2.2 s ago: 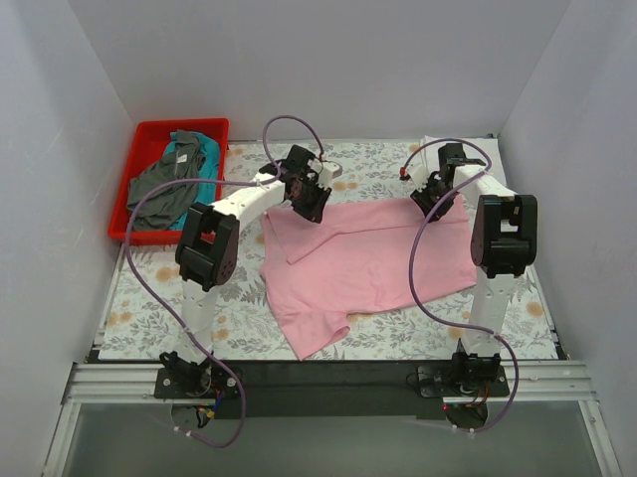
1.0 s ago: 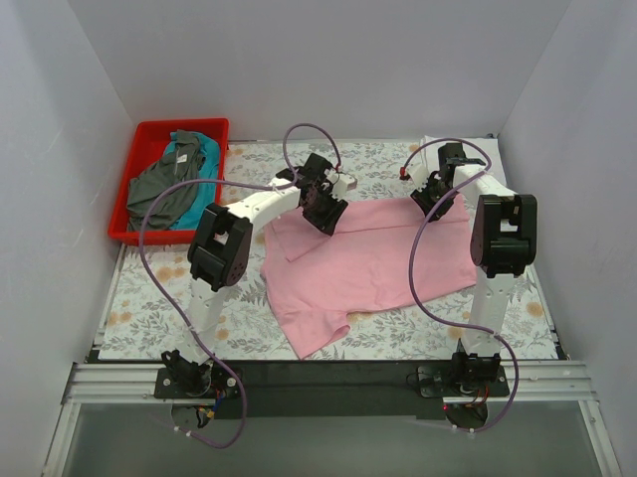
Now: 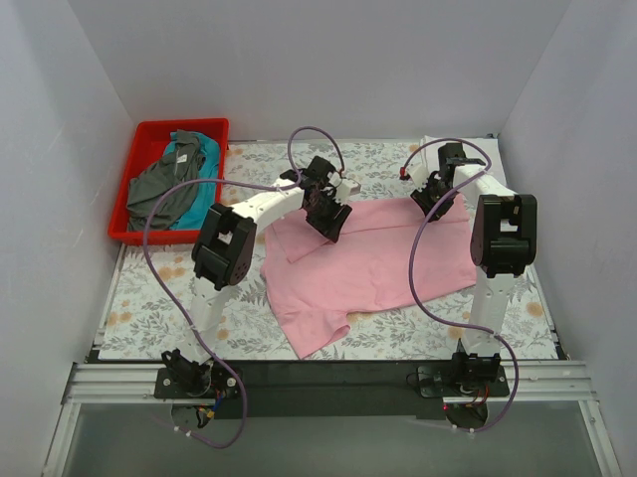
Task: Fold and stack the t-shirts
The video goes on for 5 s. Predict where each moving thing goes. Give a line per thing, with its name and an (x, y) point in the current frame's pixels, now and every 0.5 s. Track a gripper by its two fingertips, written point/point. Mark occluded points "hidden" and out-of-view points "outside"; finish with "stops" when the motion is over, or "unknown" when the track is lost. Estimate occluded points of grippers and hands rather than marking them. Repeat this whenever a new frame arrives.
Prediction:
pink t-shirt: (362, 263) (362, 263) (362, 263) (361, 259) (351, 243) stops
robot's left gripper: (327, 234)/(337, 242) (344, 247)/(353, 255) (283, 218)/(291, 220) (267, 226)/(274, 226) (268, 202)/(281, 204) (263, 221)/(275, 226) (259, 241)/(272, 246) (258, 241)/(271, 246) (252, 257)/(264, 265) (253, 280)/(263, 290) (254, 284)/(263, 295)
robot's right gripper: (429, 220)/(433, 216) (429, 220)/(433, 216) (429, 215)/(433, 210) (432, 221)/(436, 216) (424, 215)/(430, 208) (435, 252)/(441, 242) (437, 263)/(442, 255) (446, 267)/(449, 263) (461, 290)/(465, 279) (451, 297)/(455, 289) (455, 296)/(459, 286)

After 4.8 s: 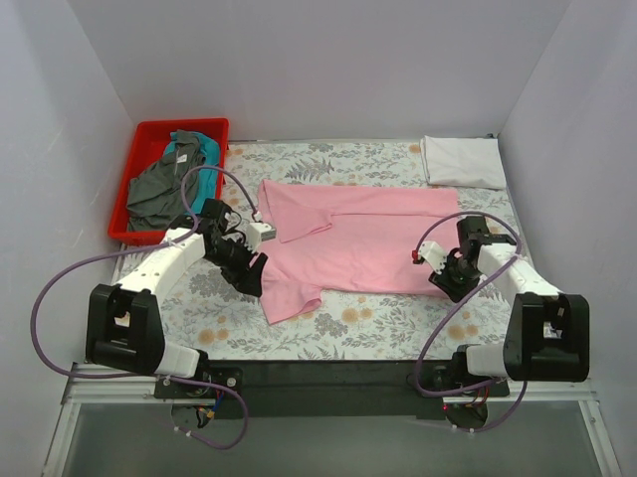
robot's left gripper: (253, 285)/(262, 294) (260, 291)/(268, 303) (267, 294)/(273, 308) (267, 296)/(271, 308) (271, 302)/(272, 304) (262, 307)/(263, 309) (266, 256)/(266, 258) (271, 239)/(271, 240) (269, 230)/(270, 231) (269, 227)/(272, 232) (244, 235)/(253, 241)
robot's right gripper: (454, 301)/(458, 292) (452, 300)/(457, 288) (455, 293)/(455, 293) (455, 293)/(455, 293) (454, 293)/(454, 293) (458, 294)/(458, 294) (457, 266)/(457, 266) (454, 250)/(454, 250) (453, 244)/(453, 244) (451, 241)/(452, 239) (464, 242)/(475, 233)

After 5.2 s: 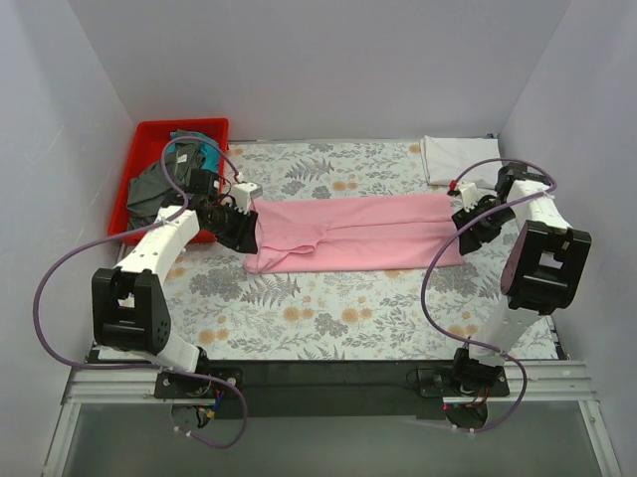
robot's left gripper: (249, 246)/(257, 250) (252, 261)/(259, 263) (258, 266)/(262, 268) (251, 260)/(252, 260) (246, 268)/(248, 269) (249, 240)/(257, 243) (256, 245)/(267, 245) (261, 232)/(267, 232) (268, 229)/(269, 229) (267, 216)/(273, 215) (259, 213)/(264, 213)
robot's right gripper: (461, 253)/(470, 245) (454, 263)/(463, 258) (456, 267)/(465, 262) (459, 267)/(468, 262) (461, 267)/(470, 262) (442, 232)/(451, 225) (389, 247)/(394, 241) (397, 263)/(402, 258) (399, 267)/(404, 262) stops

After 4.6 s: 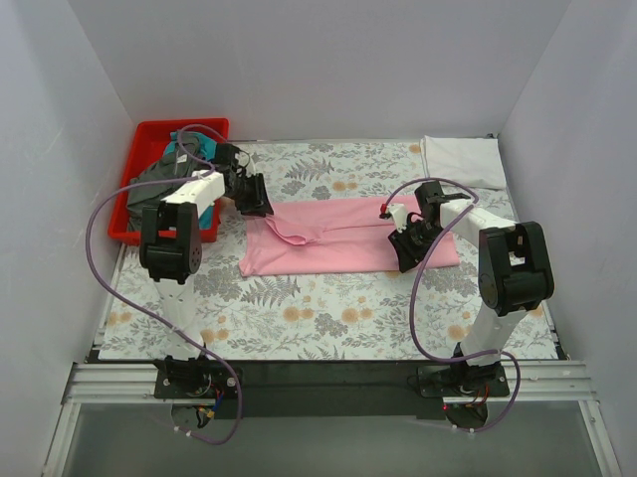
robot's left gripper: (265, 215)/(272, 213) (266, 218)/(270, 218) (288, 252)/(291, 253) (293, 221)/(299, 222) (277, 229)/(285, 231) (268, 265)/(275, 266) (247, 263)/(254, 264) (251, 241)/(258, 243) (273, 256)/(281, 258) (272, 245)/(280, 247) (280, 188)/(288, 190)
robot's right gripper: (401, 270)/(406, 265) (401, 270)/(406, 265) (401, 270)/(406, 265) (401, 270)/(406, 265) (397, 221)/(401, 217) (333, 223)/(335, 220) (308, 243)/(310, 239) (340, 201)/(346, 195) (397, 207)/(402, 203) (411, 232)/(414, 229) (387, 263)/(390, 257)

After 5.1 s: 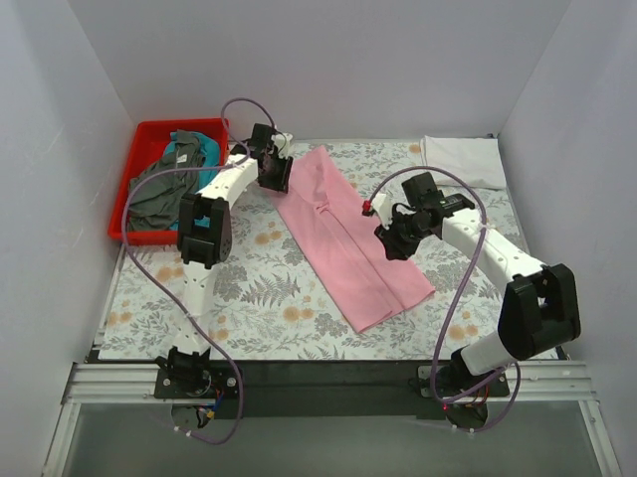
pink t-shirt: (349, 241) (349, 241) (331, 261) (326, 266) (326, 266) (335, 247) (337, 228) (332, 221) stops
robot's left gripper: (280, 190)/(288, 192) (292, 214)/(301, 216) (293, 217)/(302, 218) (294, 218)/(303, 219) (286, 246)/(295, 247) (293, 229)/(301, 229) (296, 208)/(303, 208) (294, 204)/(305, 204) (280, 169)/(302, 182) (292, 250)/(303, 275) (297, 284)/(302, 305)
robot's right gripper: (387, 259)/(390, 253) (394, 277)/(394, 277) (351, 324)/(352, 323) (350, 244)/(350, 243) (344, 246)/(345, 246) (355, 227)/(355, 227) (354, 210)/(354, 210) (353, 208)/(355, 207) (365, 173)/(383, 153) (376, 261)/(377, 254) (369, 298)/(368, 296)

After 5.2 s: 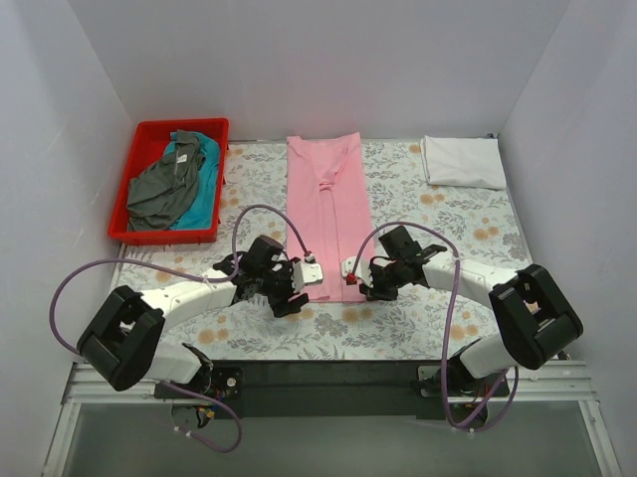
pink t-shirt: (330, 221) (330, 221) (330, 221) (330, 220) (328, 232) (327, 222) (327, 210) (327, 204) (324, 199) stops
robot's left gripper: (296, 289)/(300, 310) (297, 290)/(300, 308) (299, 288)/(301, 306) (306, 294)/(306, 297) (303, 304)/(303, 306) (300, 276)/(300, 278) (302, 226)/(303, 228) (300, 209)/(301, 211) (299, 202)/(299, 204) (293, 186)/(298, 197) (286, 184)/(293, 191)
robot's right gripper: (367, 299)/(367, 296) (369, 305)/(367, 295) (366, 305)/(365, 296) (362, 296)/(362, 296) (365, 312)/(365, 312) (358, 279)/(358, 279) (355, 229)/(355, 229) (354, 212)/(354, 212) (351, 205)/(351, 205) (353, 197)/(354, 190) (349, 185)/(350, 182)

